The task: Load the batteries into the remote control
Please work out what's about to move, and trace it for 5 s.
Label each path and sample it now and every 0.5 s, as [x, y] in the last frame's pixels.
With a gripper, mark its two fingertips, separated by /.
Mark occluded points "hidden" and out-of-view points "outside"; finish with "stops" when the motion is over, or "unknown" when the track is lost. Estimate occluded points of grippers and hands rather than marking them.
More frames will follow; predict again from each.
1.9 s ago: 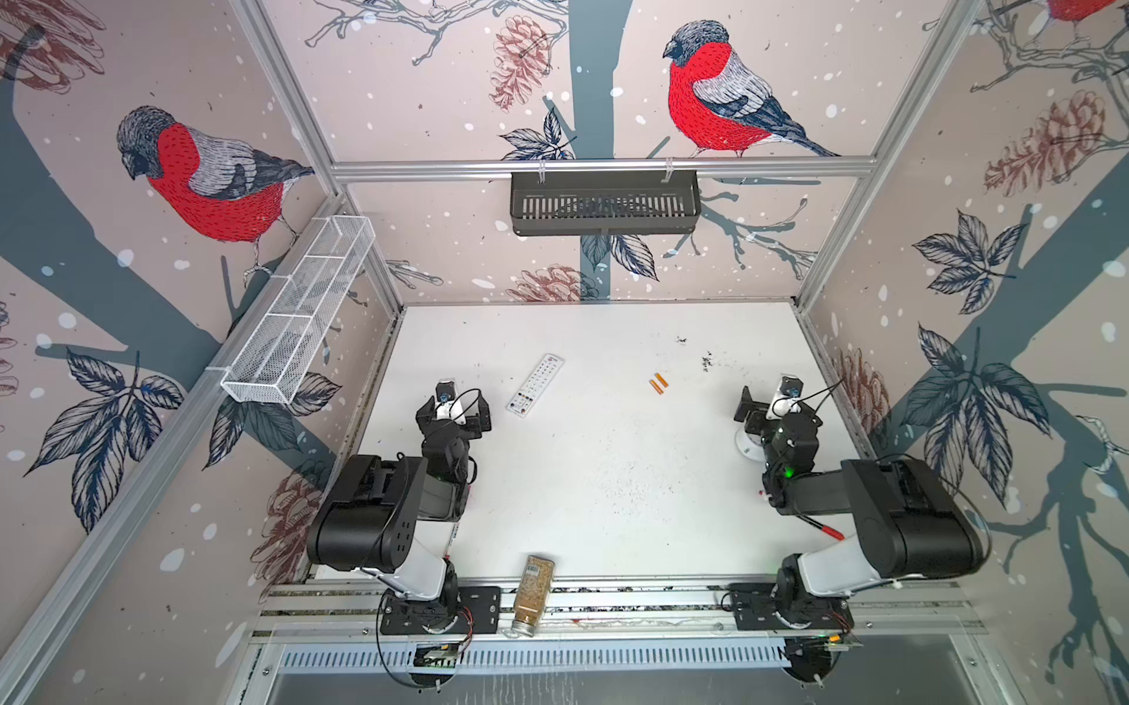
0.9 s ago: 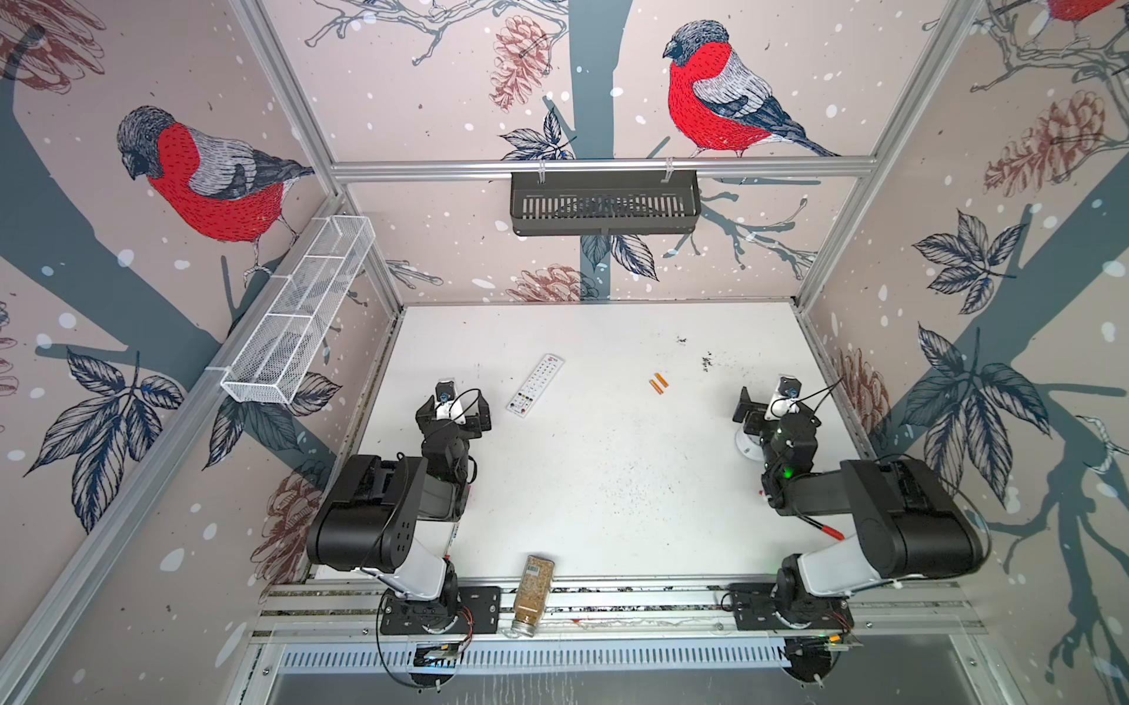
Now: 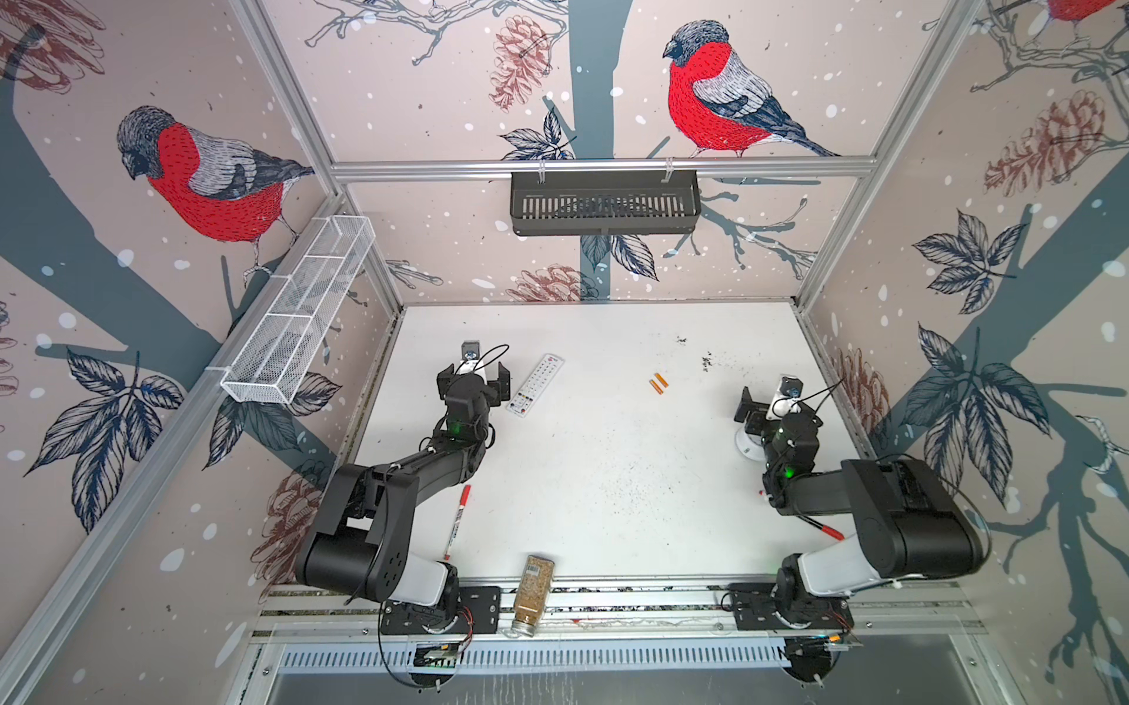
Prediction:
white remote control: [534, 384] [534, 384] [534, 384] [537, 387] [561, 422] [562, 437] [557, 434] [554, 432] [554, 429] [573, 404] [582, 382]
robot's left gripper: [453, 366]/[497, 364] [493, 352]/[532, 352] [520, 345]/[554, 341] [552, 357]/[583, 352] [593, 397]/[625, 398] [557, 400]/[593, 402] [483, 421]/[525, 411] [473, 428]/[515, 416] [474, 431]/[516, 419] [493, 428]/[530, 421] [537, 400]/[559, 406]
robot's right gripper: [749, 386]/[793, 393] [737, 362]/[781, 366] [711, 354]/[755, 357] [713, 364]/[757, 367] [712, 366]/[755, 369] [666, 380]/[704, 375] [590, 442]/[616, 416] [569, 464]/[588, 435] [573, 456]/[583, 441] [590, 431]/[602, 419] [606, 415]/[613, 405]

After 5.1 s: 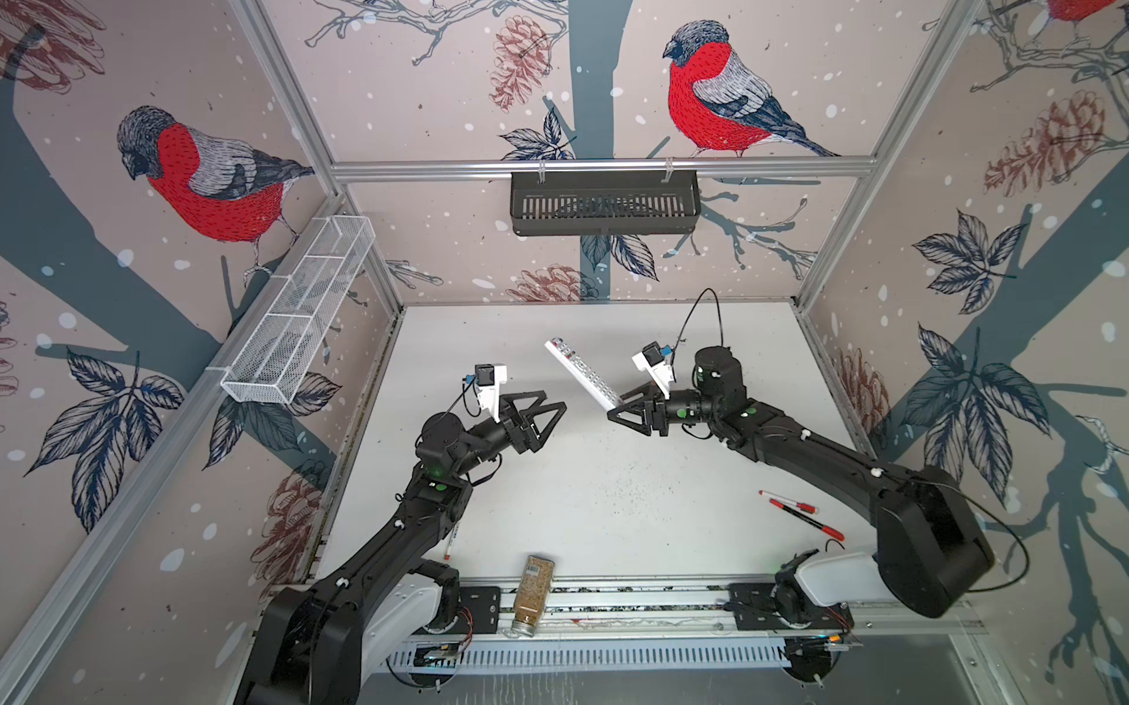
white remote control: [584, 377] [580, 397] [580, 400] [577, 396] [571, 391] [578, 394] [584, 396] [586, 404] [587, 400] [571, 419] [564, 417]
white battery cover: hidden hidden hidden hidden hidden hidden [602, 416] [602, 425] [603, 421] [587, 439] [583, 434]
robot's left gripper: [545, 394]/[564, 405] [565, 364]/[571, 391] [568, 368]/[569, 382] [567, 364]/[572, 376] [562, 365]/[571, 374] [563, 364]/[573, 372] [571, 371]/[586, 392] [587, 388]/[590, 399] [584, 385]/[587, 389] [564, 405]/[570, 407] [556, 403]/[561, 404]
robot's right gripper: [609, 417]/[613, 406] [614, 441]/[609, 426] [615, 446]/[609, 431] [591, 443]/[599, 411] [584, 419]/[598, 399] [584, 414]/[592, 402] [595, 432]/[598, 422] [602, 450]/[600, 441] [607, 444]/[607, 418] [596, 417]/[618, 411] [580, 420]/[603, 418]

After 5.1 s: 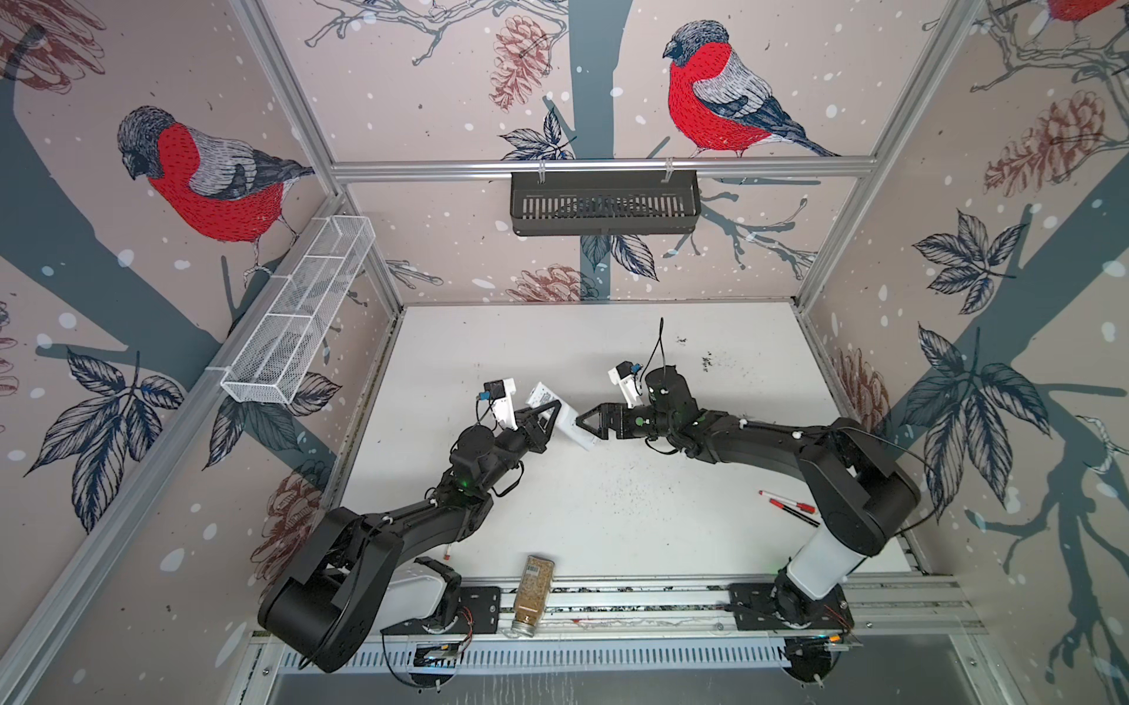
white battery cover: [582, 434] [578, 431] [571, 436] [569, 445] [574, 446] [603, 455] [637, 469] stops
robot's right gripper: [579, 420]/[602, 418] [571, 419]/[591, 420] [560, 419]/[586, 420] [565, 433]/[593, 430] [577, 432]/[605, 428] [594, 436]/[625, 432] [622, 411]/[655, 409] [668, 368]/[688, 368] [667, 374]/[682, 372] [665, 378]/[675, 376] [664, 381]/[666, 380]

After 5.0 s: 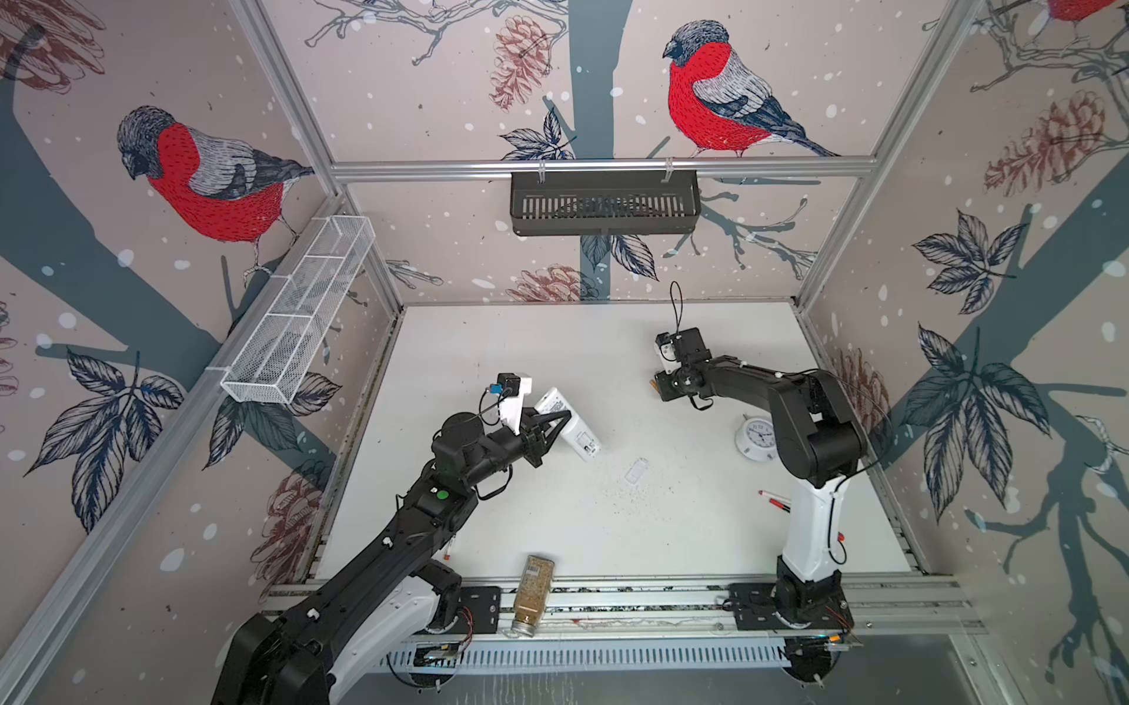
white remote control: [568, 423] [568, 421] [556, 425] [535, 416] [497, 413] [473, 428] [491, 429] [500, 430] [502, 430] [509, 433] [525, 436]
orange battery: hidden [658, 381] [630, 405] hidden hidden [529, 402] stops
orange battery: [656, 386] [656, 386] hidden [656, 386] hidden hidden hidden hidden hidden hidden [590, 420]
robot's left gripper: [564, 409]/[570, 413] [564, 408]/[570, 412] [548, 414]/[553, 414] [539, 409]/[542, 407] [474, 397]/[481, 393] [452, 418]/[460, 414] [483, 420]/[489, 416] [489, 418]/[495, 415] [489, 418]/[495, 415] [498, 420]/[503, 417] [516, 421]/[519, 418]
robot's right gripper: [664, 381]/[666, 380] [663, 384]/[665, 383] [626, 427]/[628, 426] [599, 435]/[600, 432] [572, 407]/[581, 399] [550, 397]/[562, 386] [629, 383]/[646, 376] [653, 386]/[668, 382] [653, 384]/[660, 381] [647, 389]/[650, 388] [588, 426]/[590, 423]

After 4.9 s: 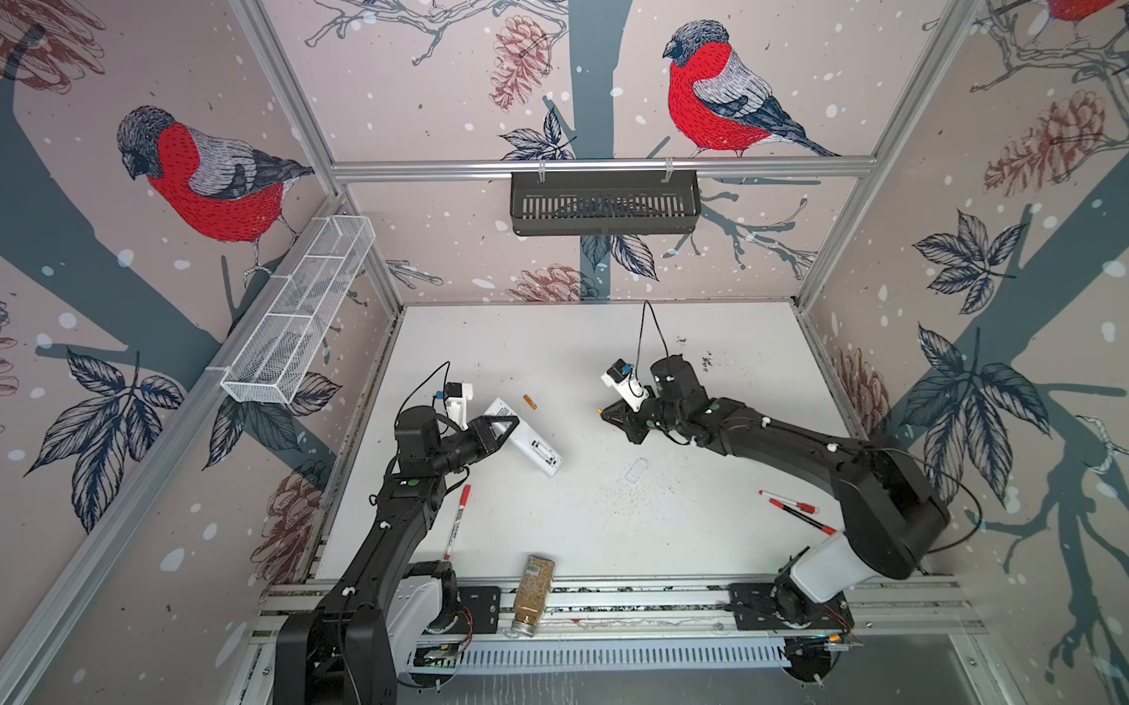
orange battery: [603, 411] [557, 442] [554, 442] stops
robot's right gripper: [604, 413]/[606, 411] [560, 444]/[561, 441] [553, 444]/[555, 441] [553, 450]/[555, 447] [549, 450]/[553, 443] [549, 450]/[552, 445] [543, 445]/[546, 441] [552, 434]/[558, 428] [568, 447]/[574, 437] [556, 453]/[560, 445] [552, 449]/[554, 445]

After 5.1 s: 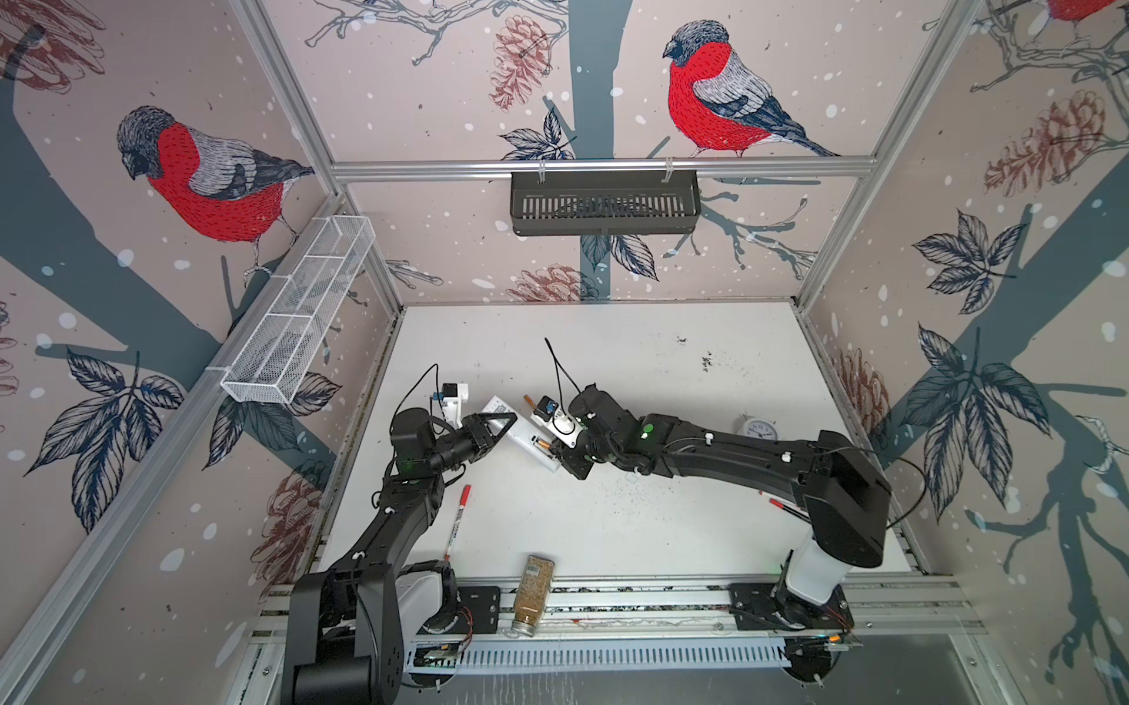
white remote control: [522, 434] [519, 430] [519, 432] [526, 433] [530, 434] [509, 421] [480, 422] stops
orange battery: [545, 446] [542, 442] [543, 444] [550, 450] [552, 451] [530, 437] [499, 438] stops
robot's left gripper: [514, 420]/[516, 417] [511, 418]/[514, 415] [511, 419]/[514, 415] [518, 420]/[520, 418] [525, 421]/[527, 419] [496, 407]/[501, 404] [468, 410]/[476, 407] stops
robot's right gripper: [550, 448]/[553, 444] [547, 442]/[549, 439] [539, 434]/[542, 431] [562, 437]/[574, 419] [557, 456]/[569, 435] [552, 431]/[567, 411] [530, 399]/[547, 383] [529, 396]/[543, 384] [525, 395]/[536, 386] stops

